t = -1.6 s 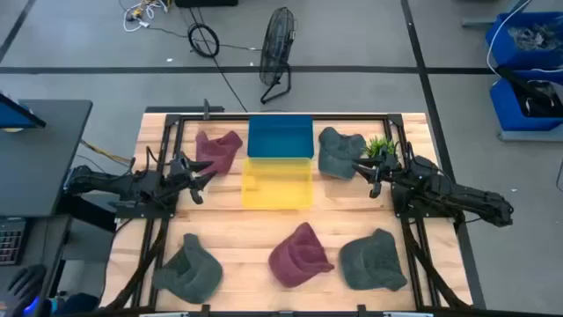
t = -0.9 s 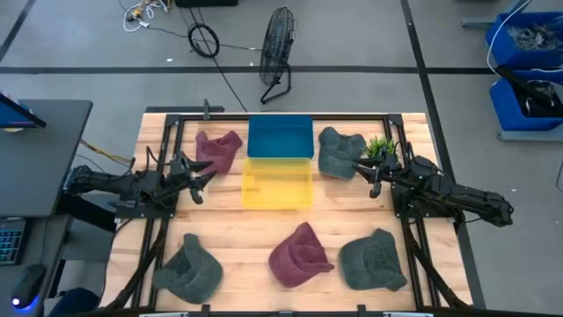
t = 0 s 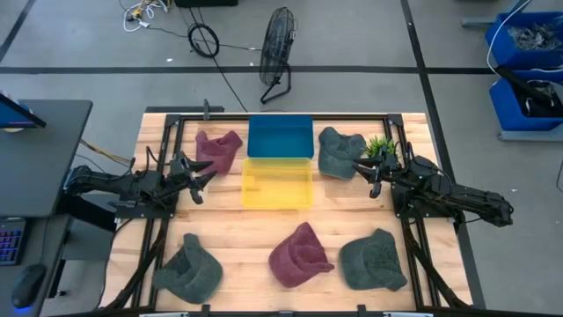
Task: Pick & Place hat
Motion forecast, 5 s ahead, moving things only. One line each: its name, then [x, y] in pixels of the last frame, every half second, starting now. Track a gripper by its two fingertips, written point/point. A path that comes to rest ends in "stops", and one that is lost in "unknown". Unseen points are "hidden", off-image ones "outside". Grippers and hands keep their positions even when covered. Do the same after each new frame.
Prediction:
robot's left gripper: [214, 163]/[217, 172] [214, 163]/[217, 172] [214, 163]/[217, 172] [214, 163]/[217, 172] [211, 158]/[214, 167] [210, 158]/[212, 166] [207, 159]/[208, 168] [204, 143]/[208, 153] [204, 137]/[211, 145] [211, 139]/[219, 142] [215, 143]/[222, 146]
robot's right gripper: [352, 166]/[353, 160] [352, 166]/[353, 160] [352, 166]/[353, 160] [352, 165]/[353, 160] [355, 157]/[356, 153] [356, 154]/[358, 150] [366, 150]/[366, 145] [343, 163]/[343, 157] [330, 165]/[331, 159] [325, 168]/[326, 163] [326, 170]/[327, 164]

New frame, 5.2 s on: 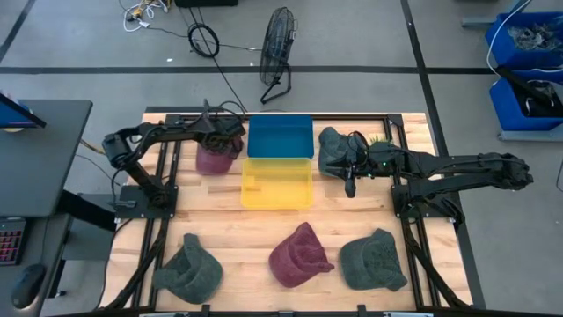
maroon cap: [219, 151] [224, 126] [260, 126] [273, 130] [268, 133] stops
robot's left gripper: [217, 145]/[218, 146] [217, 122]/[217, 122] [270, 117]/[270, 117] [276, 128]/[276, 128] [267, 133]/[267, 137] [261, 129]/[263, 141] [246, 138]/[252, 150] [247, 150]/[253, 162] [246, 158]/[251, 170] stops
robot's right gripper: [326, 170]/[327, 164] [326, 170]/[327, 164] [326, 169]/[327, 164] [328, 172]/[329, 167] [328, 173]/[329, 167] [327, 179]/[327, 174] [318, 234]/[317, 229] [310, 272]/[309, 266] [305, 263]/[305, 257] [304, 261]/[304, 254] [300, 252]/[302, 245]

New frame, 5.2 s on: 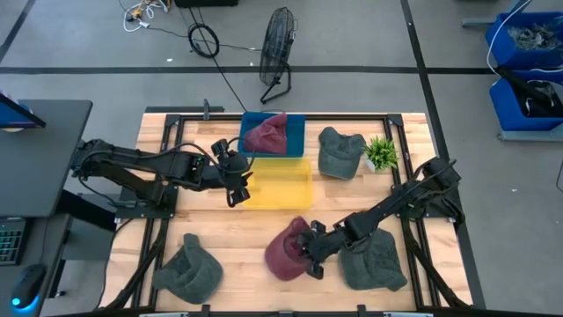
maroon cap: [292, 250] [298, 165] [289, 117] [278, 129] [271, 128] stops
robot's left gripper: [246, 160]/[251, 172] [246, 159]/[252, 171] [245, 144]/[252, 156] [245, 144]/[252, 156] [245, 144]/[252, 156] [245, 145]/[252, 156] [242, 146]/[248, 158] [195, 165]/[201, 176] [195, 252]/[201, 258] [180, 271]/[190, 276] [184, 270]/[191, 277]
robot's right gripper: [299, 256]/[299, 256] [310, 172]/[311, 172] [295, 120]/[295, 120] [283, 133]/[283, 133] [276, 132]/[277, 131] [280, 137]/[283, 133] [309, 146]/[314, 138] [329, 172]/[334, 164] [325, 180]/[329, 172] [318, 176]/[322, 168] [315, 173]/[318, 165]

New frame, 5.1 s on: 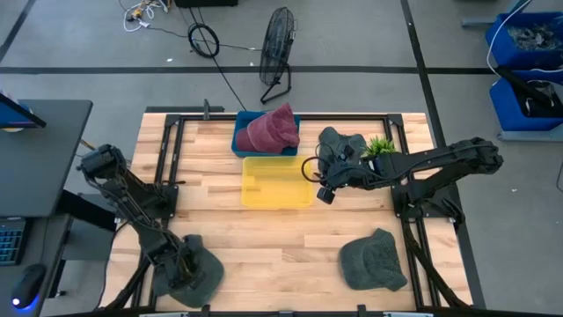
dark green cap: [191, 274] [196, 268] [221, 203] [238, 195] [255, 187] [265, 183] [267, 185] stops
robot's left gripper: [186, 271]/[191, 276] [194, 268]/[194, 269] [213, 205]/[212, 206] [251, 177]/[251, 177] [259, 179]/[259, 179] [262, 182]/[260, 182] [266, 187]/[265, 188] [266, 188]/[265, 189] [268, 185]/[263, 193] [249, 177]/[249, 188] [240, 168]/[242, 180]
robot's right gripper: [314, 173]/[318, 165] [314, 173]/[318, 165] [314, 173]/[318, 165] [314, 173]/[318, 165] [316, 174]/[320, 166] [316, 174]/[320, 166] [316, 174]/[320, 166] [316, 174]/[320, 166] [316, 174]/[320, 166] [318, 162]/[323, 154] [326, 147]/[331, 140]

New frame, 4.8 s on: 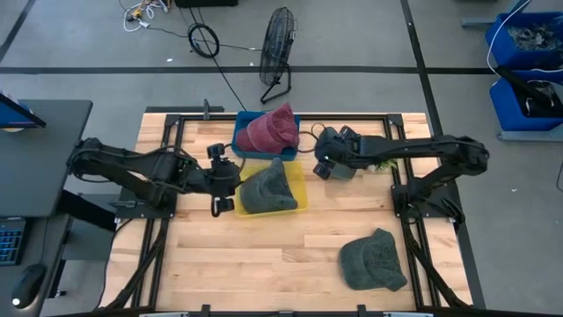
grey-green cap: [340, 153] [340, 153] [340, 148] [340, 149] [329, 144] [292, 173] [282, 178] [277, 180] [277, 181] stops
robot's right gripper: [321, 153]/[326, 146] [329, 145]/[335, 141] [328, 142]/[334, 138] [331, 143]/[331, 143] [328, 137]/[328, 137] [297, 161]/[297, 161] [282, 173]/[282, 173] [279, 170]/[280, 170] [286, 178]/[289, 171] [278, 183]/[280, 174] [278, 189]/[280, 182]

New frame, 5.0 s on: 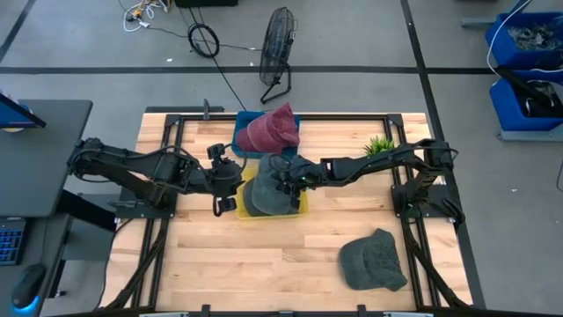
dark green cap: [372, 262] [372, 262] [372, 262] [372, 262] [372, 262] [372, 262] [372, 262] [372, 262] [372, 262] [367, 256] [355, 243]
robot's left gripper: [241, 169]/[244, 180] [241, 169]/[244, 180] [243, 169]/[245, 180] [242, 169]/[245, 180] [242, 171]/[245, 182] [259, 189]/[260, 195] [246, 201]/[246, 201] [249, 187]/[249, 187] [251, 180]/[252, 182] [261, 155]/[264, 164] [261, 151]/[264, 161]
robot's right gripper: [278, 189]/[280, 182] [280, 176]/[280, 176] [277, 174]/[277, 174] [273, 185]/[274, 185] [272, 185]/[274, 183] [281, 185]/[282, 181] [300, 189]/[300, 189] [345, 229]/[346, 228] [366, 252]/[369, 249] [371, 266]/[377, 263] [363, 263]/[367, 261]

